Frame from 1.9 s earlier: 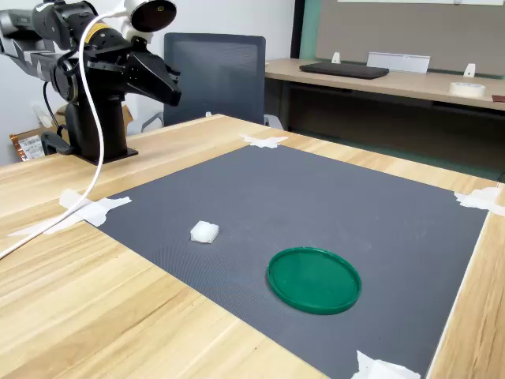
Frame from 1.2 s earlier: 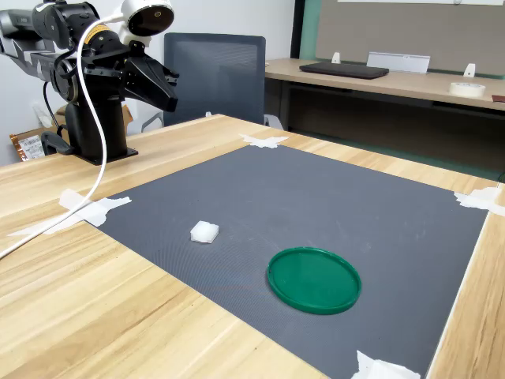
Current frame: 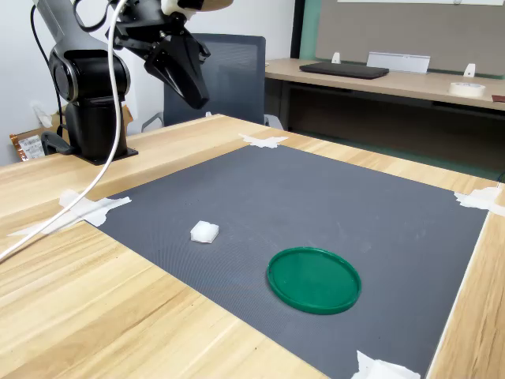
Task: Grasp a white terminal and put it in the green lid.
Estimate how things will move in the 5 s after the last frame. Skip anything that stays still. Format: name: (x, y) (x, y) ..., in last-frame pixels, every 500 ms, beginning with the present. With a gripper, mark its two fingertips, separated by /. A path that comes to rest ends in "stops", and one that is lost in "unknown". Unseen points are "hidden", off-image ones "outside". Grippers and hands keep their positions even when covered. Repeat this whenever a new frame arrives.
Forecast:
gripper: (202, 106)/(201, 106) (207, 115)/(207, 115) (193, 83)/(193, 83) (201, 72)/(200, 72) (236, 40)/(236, 40) (241, 34)/(241, 34) (232, 68)/(218, 71) (221, 101)/(208, 107) (202, 152)/(191, 171) (207, 192)/(201, 216) (210, 217)/(203, 247)

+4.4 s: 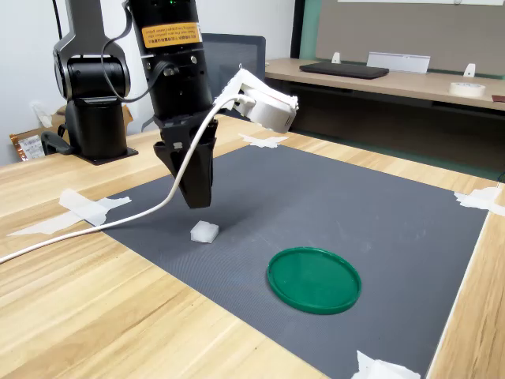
white terminal block: (204, 232) hidden hidden hidden hidden hidden hidden hidden (309, 265) stops
gripper: (206, 185)/(200, 208) (210, 213)/(203, 243) (212, 225)/(207, 242) (263, 183)/(258, 197) (301, 173)/(296, 189) (312, 219)/(310, 238) (306, 250)/(307, 271) (309, 244)/(310, 279) (368, 109)/(373, 115) outside outside

